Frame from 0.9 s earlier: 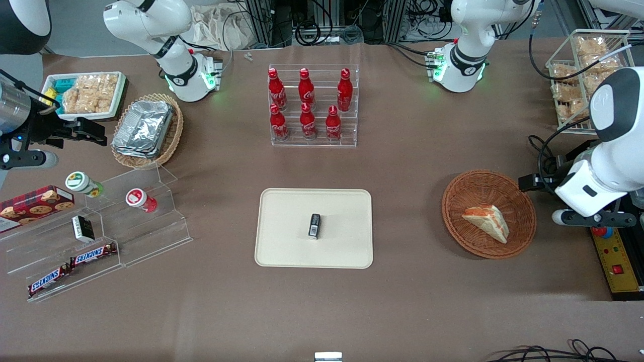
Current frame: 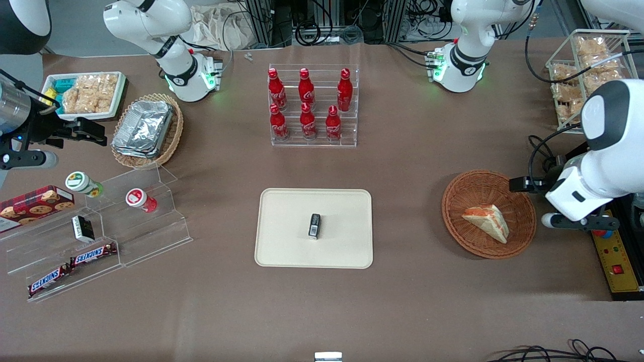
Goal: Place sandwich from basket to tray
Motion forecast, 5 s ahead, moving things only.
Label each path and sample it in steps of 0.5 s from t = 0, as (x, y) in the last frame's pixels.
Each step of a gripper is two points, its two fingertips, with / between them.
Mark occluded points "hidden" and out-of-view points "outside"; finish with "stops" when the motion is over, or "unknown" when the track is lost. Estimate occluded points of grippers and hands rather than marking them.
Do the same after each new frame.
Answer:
wrapped triangular sandwich: (488, 221) (488, 221) (488, 221) (488, 221) (488, 221) (488, 218) (491, 207) (483, 197) (419, 192) (363, 208) (359, 215)
gripper: (512, 194)/(547, 195) (498, 216)/(525, 207) (492, 232)/(511, 213) (495, 236)/(510, 215) (491, 232)/(504, 212) (495, 224)/(500, 216) (501, 208)/(504, 204) (491, 200)/(495, 197) (415, 187)/(421, 186) (362, 198)/(367, 198) (357, 208)/(361, 208)

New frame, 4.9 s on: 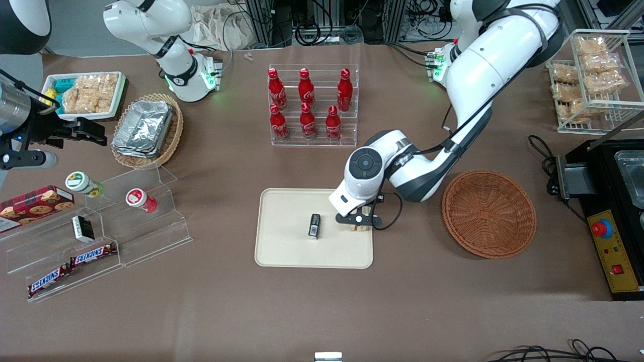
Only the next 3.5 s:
gripper: (357, 206)/(362, 206) (358, 215)/(363, 216) (357, 218)/(367, 218) (357, 214)/(385, 212) (401, 194)/(435, 191) (455, 175)/(495, 167) (490, 178)/(530, 166) (523, 178)/(562, 167)

